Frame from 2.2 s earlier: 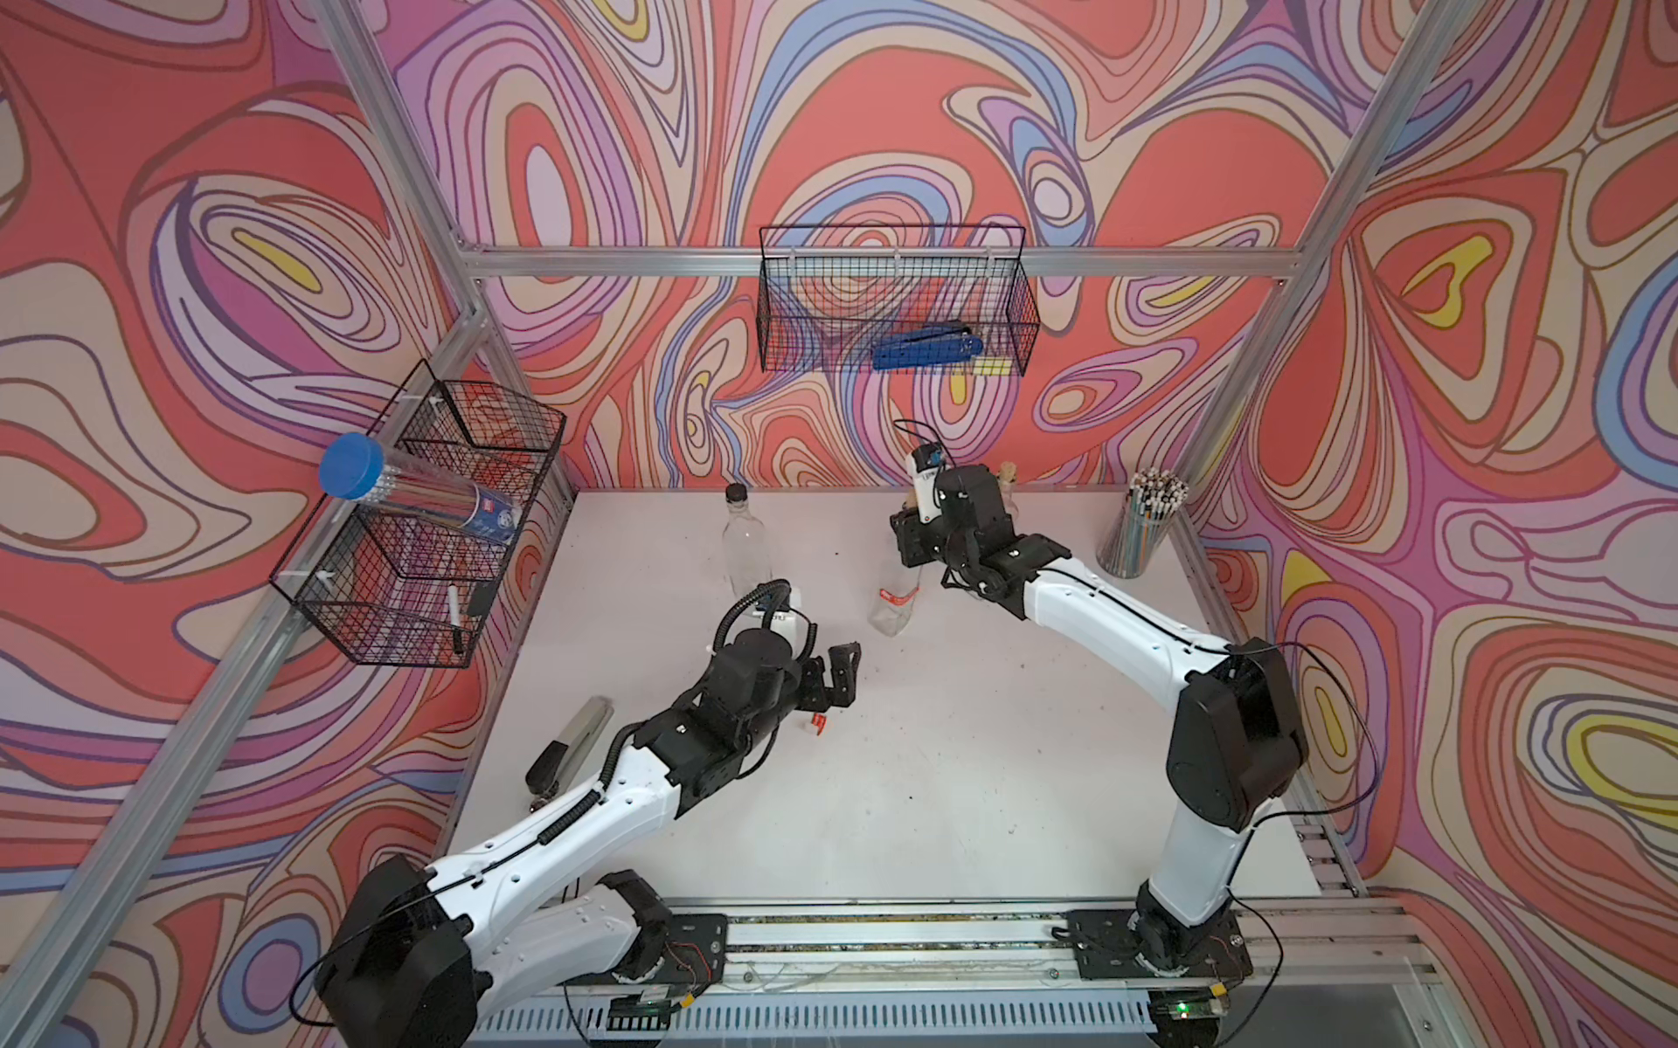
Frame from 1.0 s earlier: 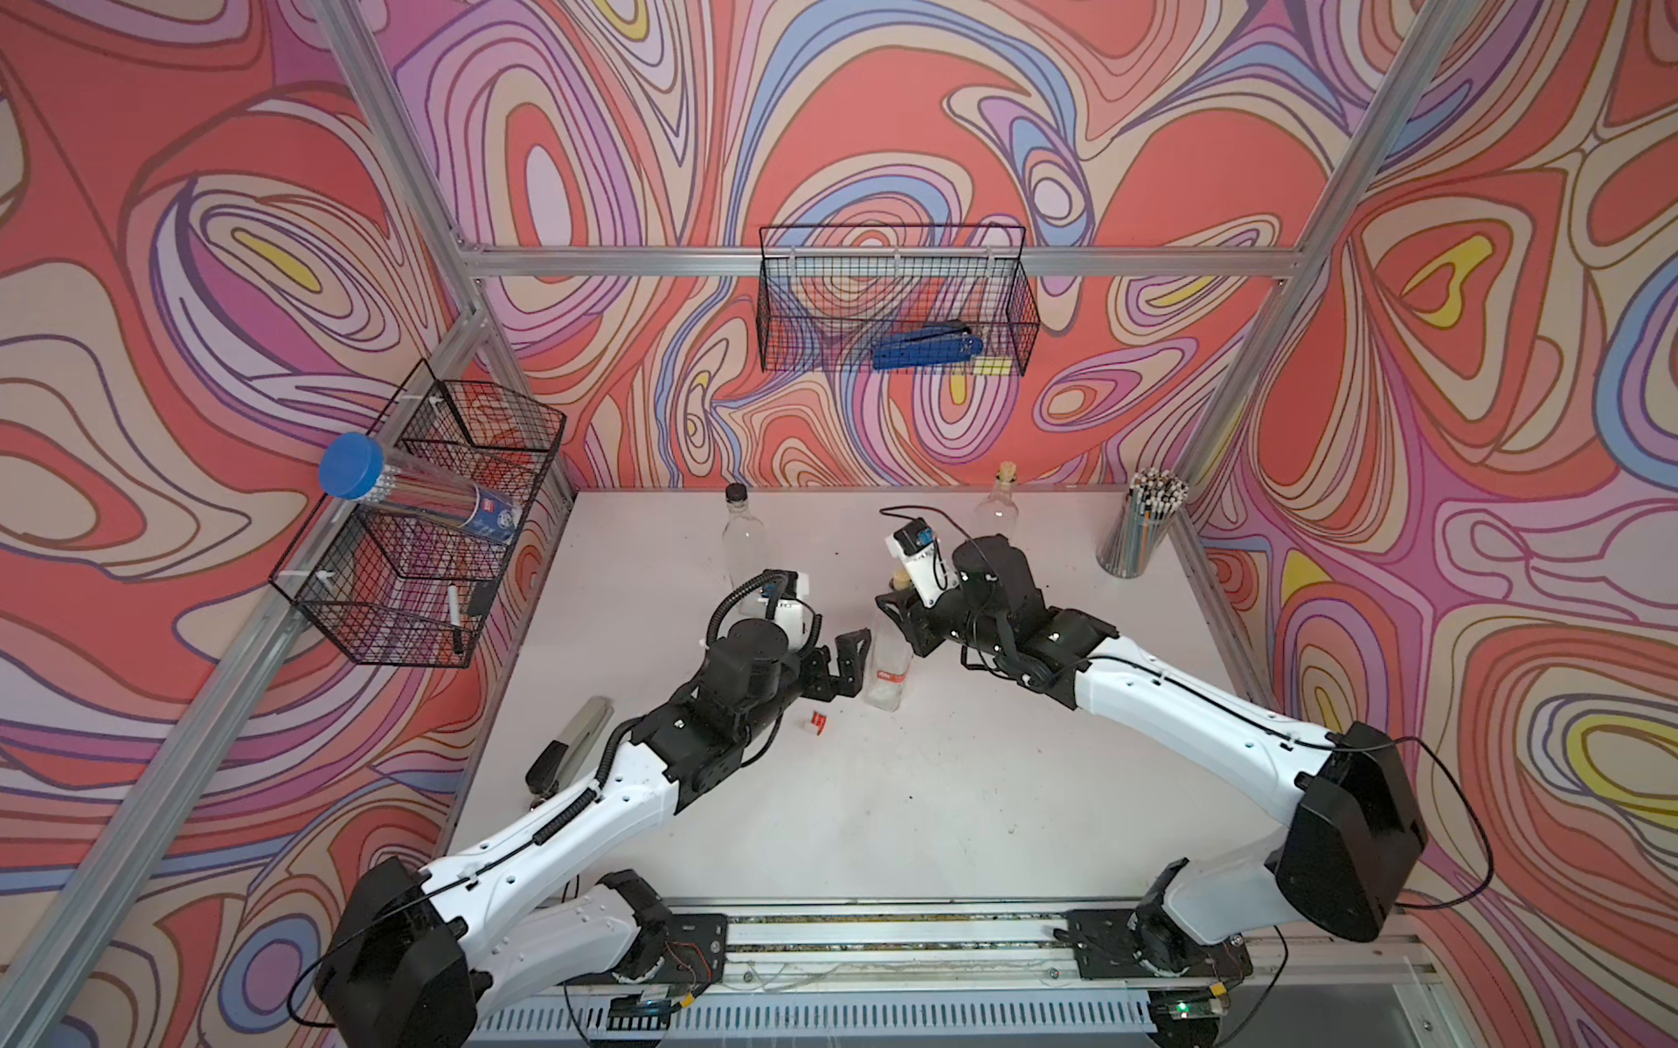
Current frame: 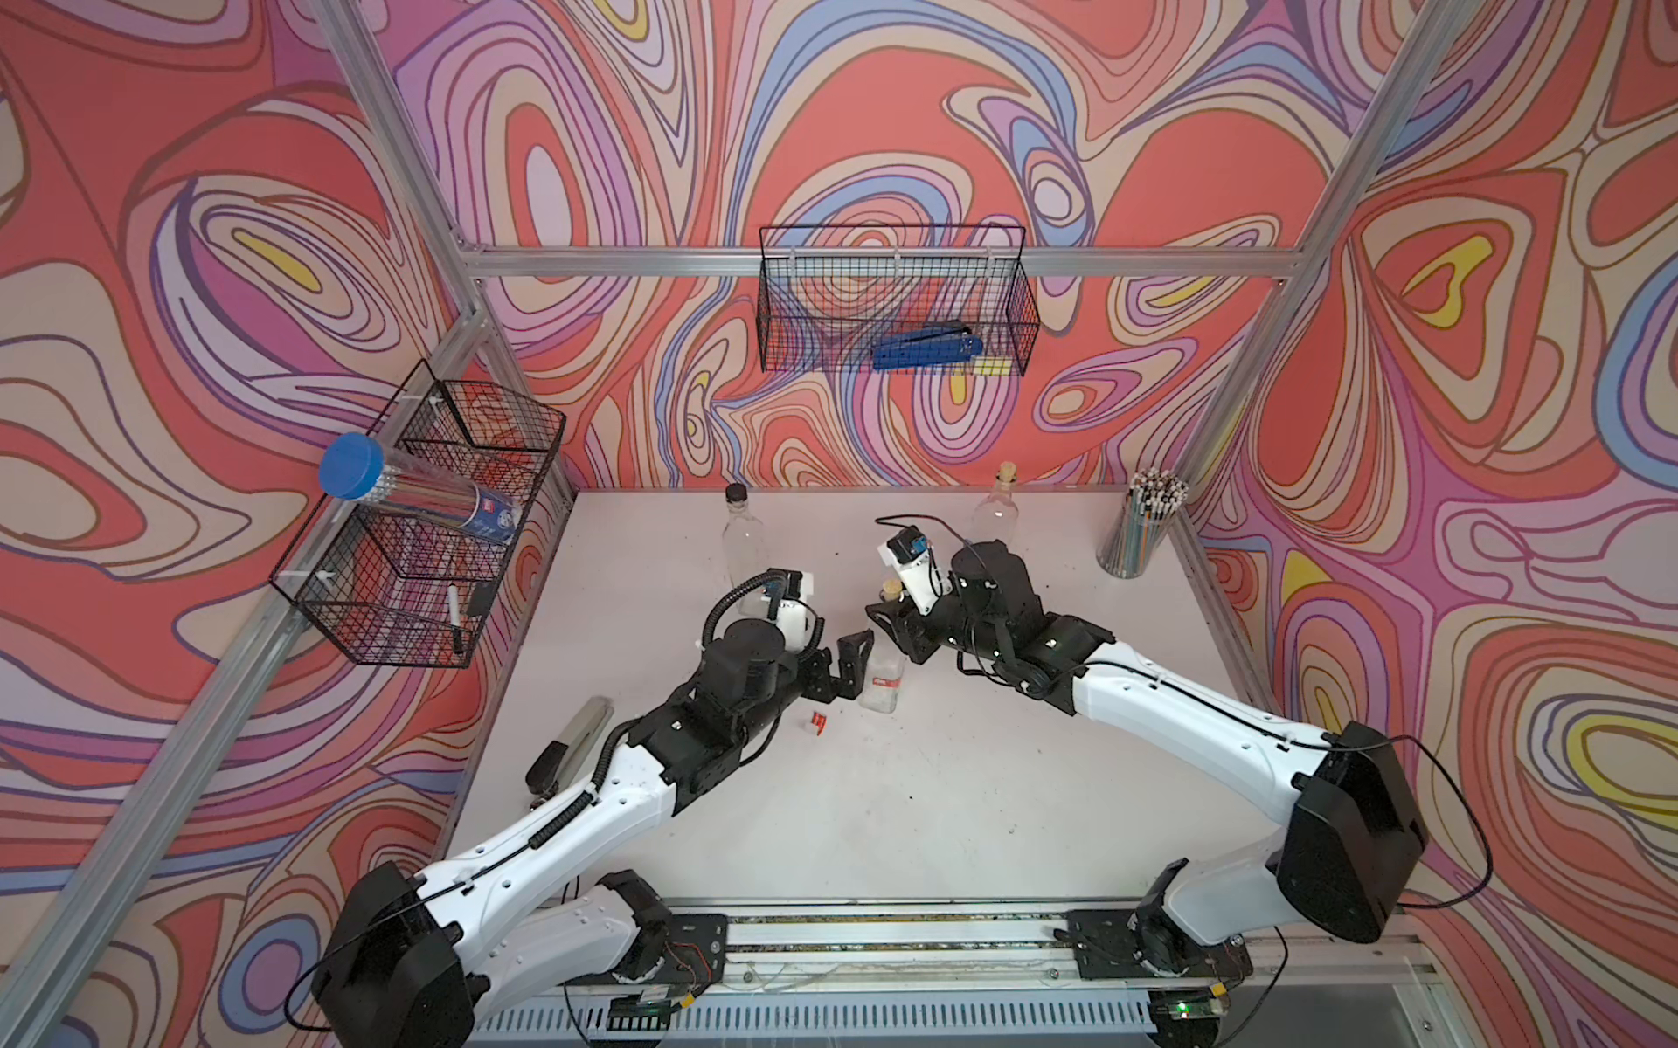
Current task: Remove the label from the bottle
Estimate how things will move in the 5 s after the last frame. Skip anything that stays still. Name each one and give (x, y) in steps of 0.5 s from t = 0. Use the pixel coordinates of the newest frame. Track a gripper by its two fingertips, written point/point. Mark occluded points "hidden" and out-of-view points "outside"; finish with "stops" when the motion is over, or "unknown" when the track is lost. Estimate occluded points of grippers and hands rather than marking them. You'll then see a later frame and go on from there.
robot's left gripper: (807, 621)/(872, 634) (807, 620)/(872, 635) (808, 614)/(873, 636) (831, 603)/(892, 636) (864, 580)/(923, 618) (873, 571)/(923, 604) (891, 574)/(917, 591) (894, 574)/(911, 584) (865, 571)/(884, 575) (848, 572)/(867, 570) (841, 576)/(860, 571)
robot's right gripper: (868, 610)/(888, 592) (862, 617)/(895, 588) (858, 598)/(903, 565) (876, 566)/(933, 535) (911, 587)/(969, 560) (915, 593)/(974, 568) (916, 598)/(975, 573) (916, 601)/(974, 576) (908, 624)/(966, 600) (881, 712)/(934, 676) (873, 719)/(927, 681)

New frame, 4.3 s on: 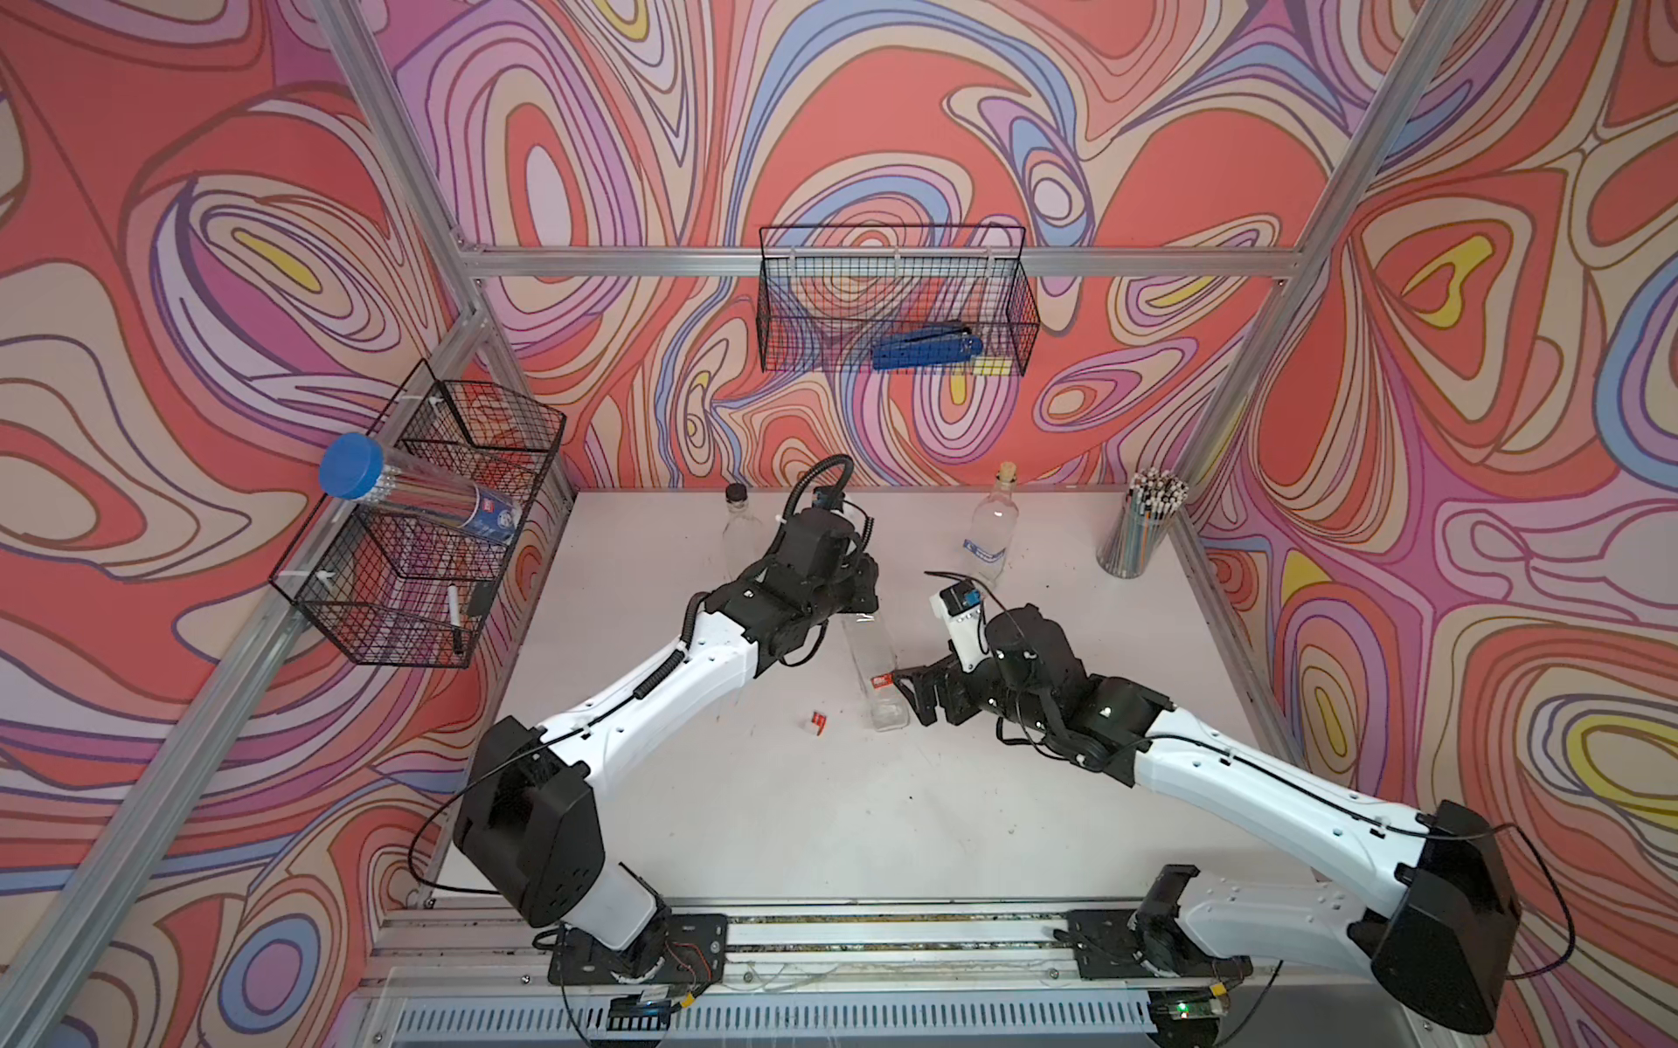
clear glass bottle with cork: (876, 671) (873, 664) (871, 658) (870, 664) (869, 670) (868, 676) (869, 684) (871, 692) (864, 700) (871, 713) (873, 718)
red and white label: (884, 679) (886, 679) (889, 679) (890, 685) (891, 691) (891, 697) (893, 702) (894, 707) stops
robot's left gripper: (857, 568)/(877, 568) (840, 575)/(860, 571) (841, 575)/(860, 569) (839, 577)/(857, 570) (839, 577)/(856, 571) (842, 585)/(858, 580) (847, 587)/(863, 585) (850, 588)/(865, 587) (846, 593)/(862, 593) (847, 602)/(862, 603) (855, 603)/(871, 606)
robot's right gripper: (894, 675)/(949, 646) (879, 719)/(933, 683) (872, 717)/(926, 680) (875, 712)/(917, 684) (875, 717)/(905, 692) (873, 728)/(902, 703) (874, 737)/(902, 711) (874, 741)/(901, 716) (871, 743)/(899, 717) (861, 721)/(911, 683) (883, 706)/(936, 672)

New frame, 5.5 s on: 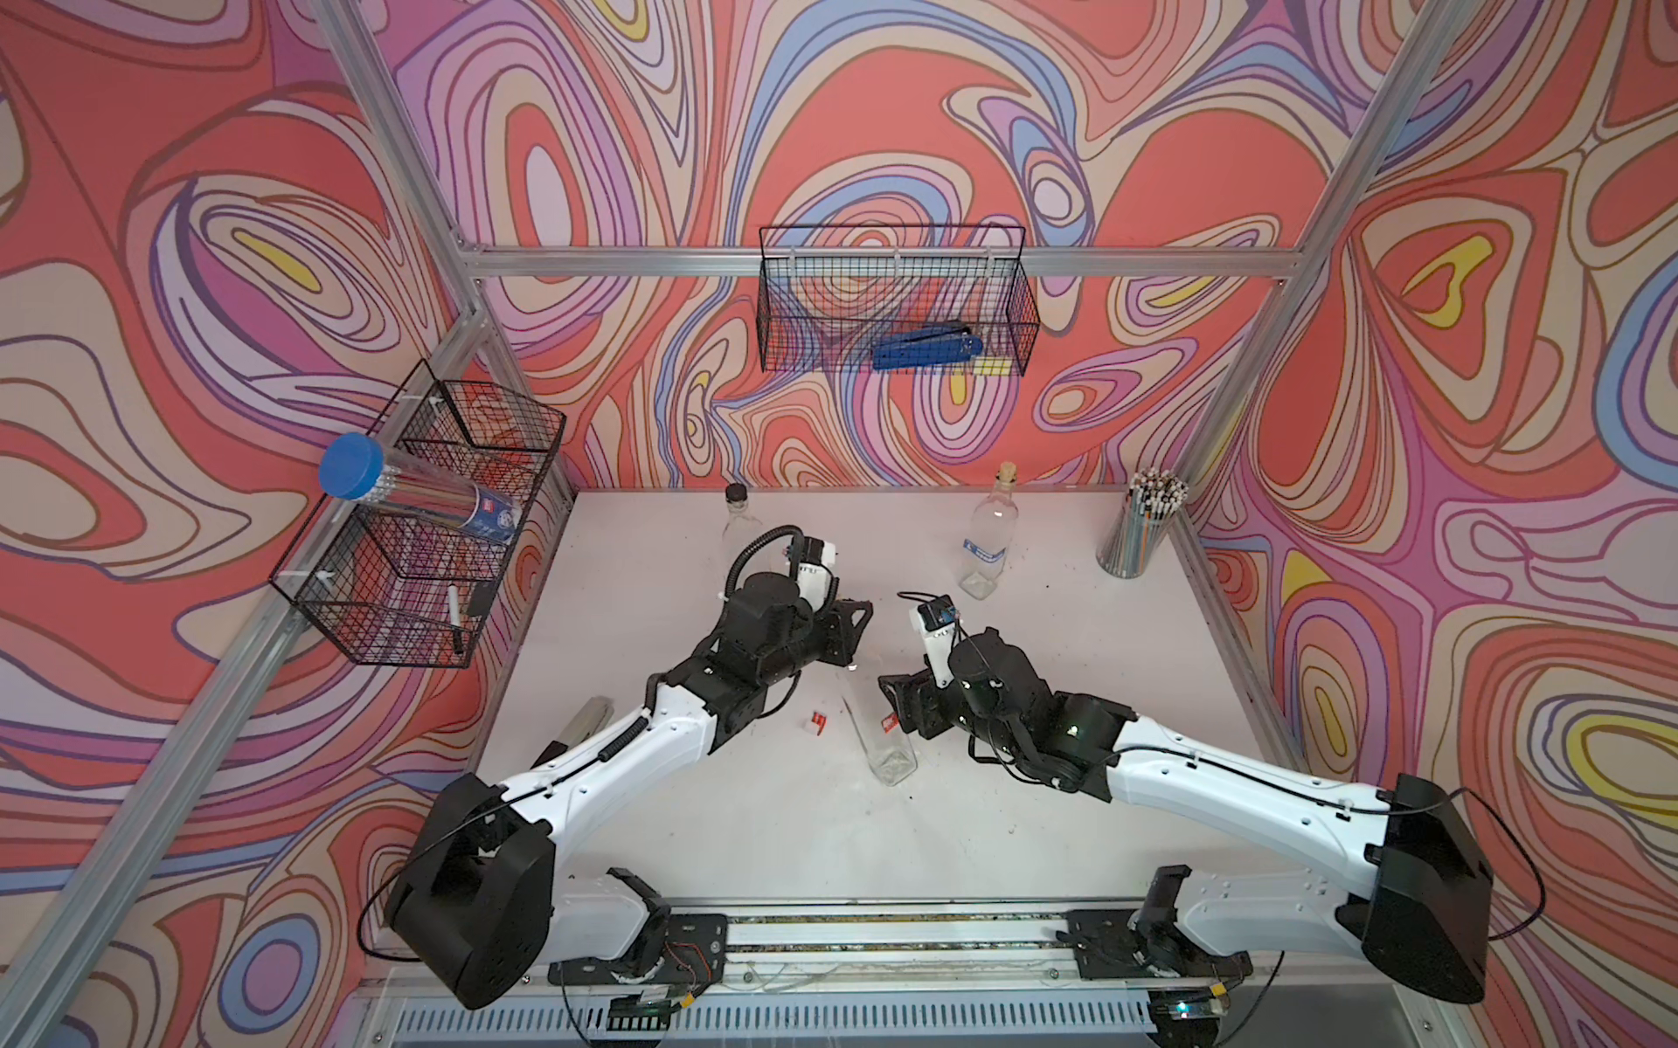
robot's right gripper: (881, 681)/(925, 660) (884, 697)/(899, 689) (871, 728)/(894, 712) (869, 731)/(892, 715) (857, 725)/(897, 696) (853, 708)/(899, 669) (849, 698)/(876, 670) (847, 695)/(875, 667) (853, 692)/(881, 664) (854, 690)/(882, 662) (855, 707)/(902, 661)

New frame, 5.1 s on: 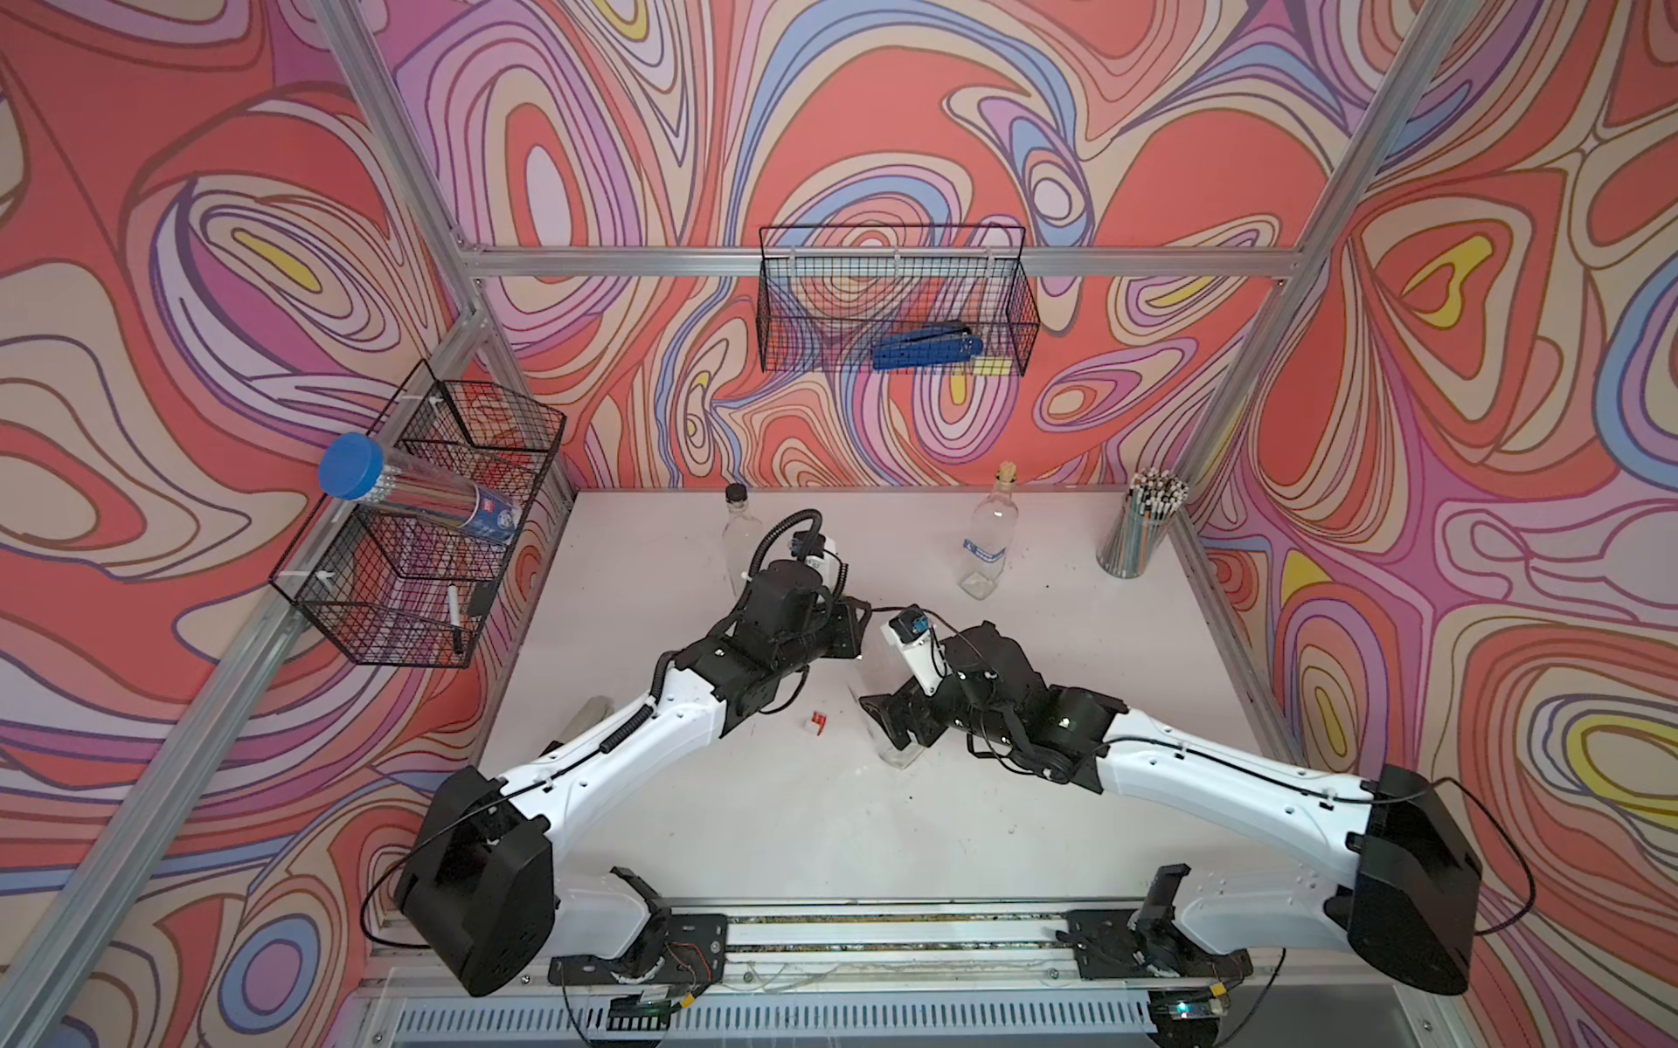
robot's right gripper: (862, 702)/(907, 660) (888, 711)/(903, 699) (889, 719)/(908, 703) (891, 715)/(909, 702) (892, 716)/(907, 705) (898, 712)/(901, 710) (901, 710)/(902, 709) stops

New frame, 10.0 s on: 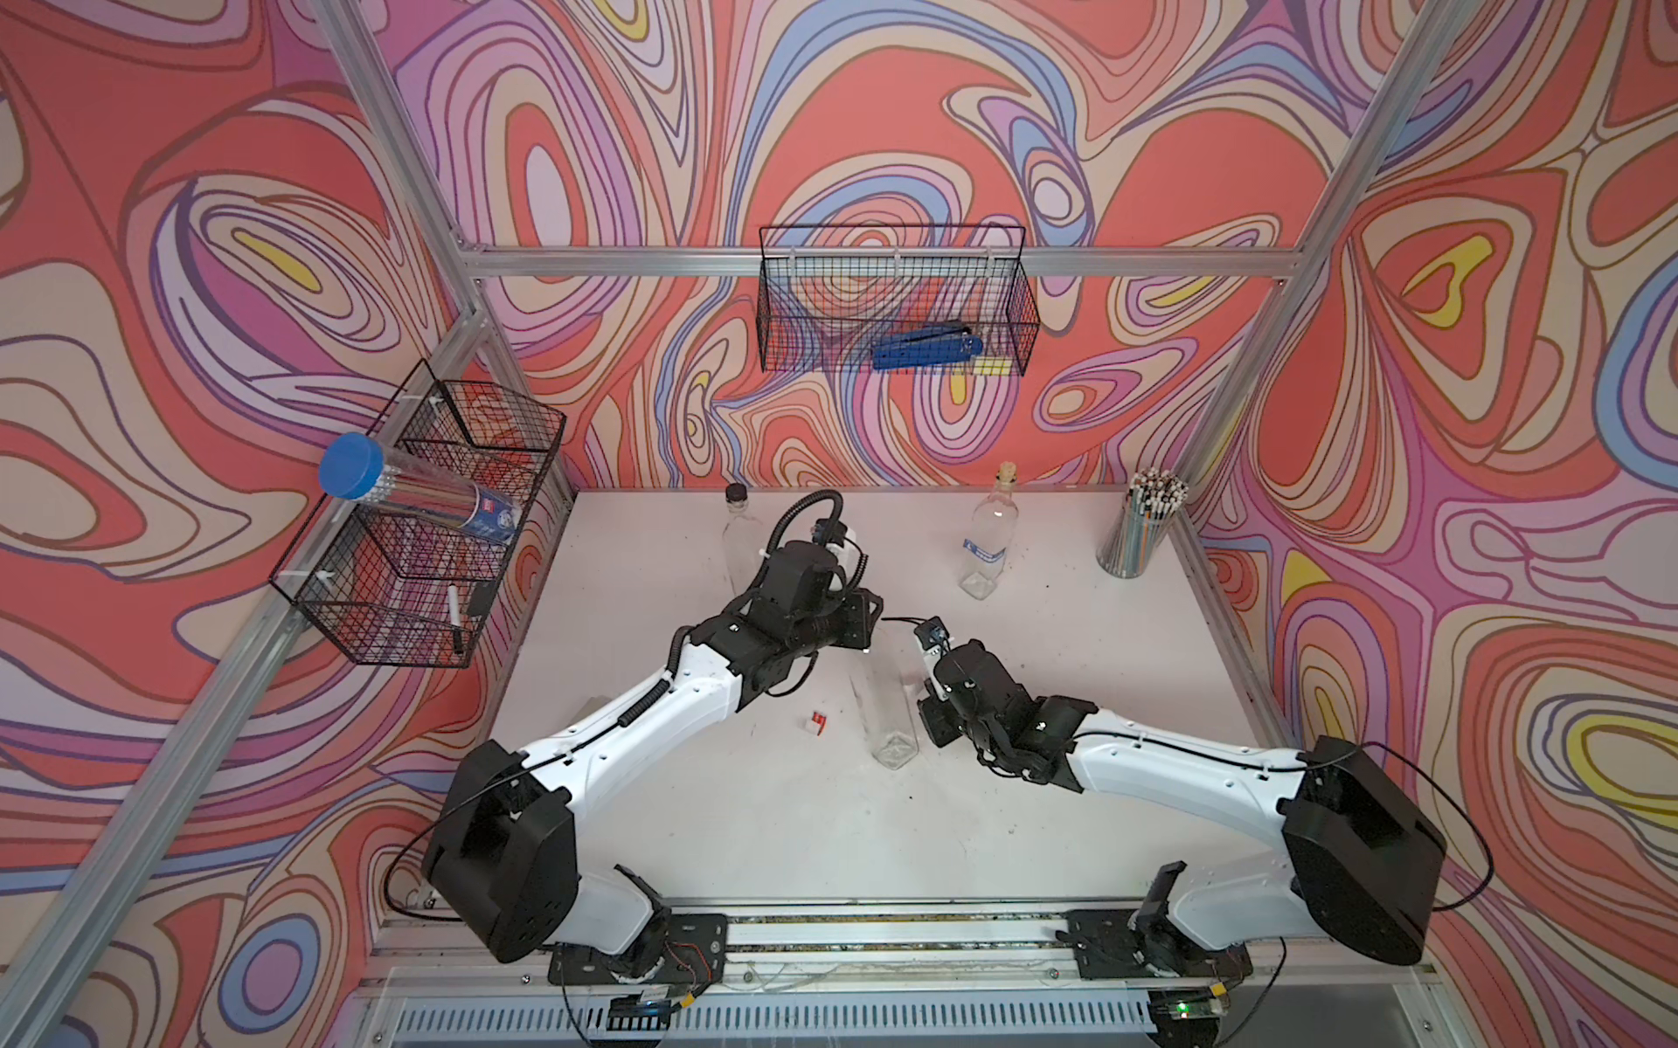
robot's right gripper: (927, 685)/(929, 684) (928, 684)/(930, 684) (920, 694)/(941, 681) (919, 690)/(966, 662) (883, 704)/(928, 662) (865, 701)/(889, 663) (856, 700)/(876, 661) (849, 697)/(857, 667) (847, 686)/(859, 658) (850, 660)/(878, 636) (855, 659)/(885, 635)

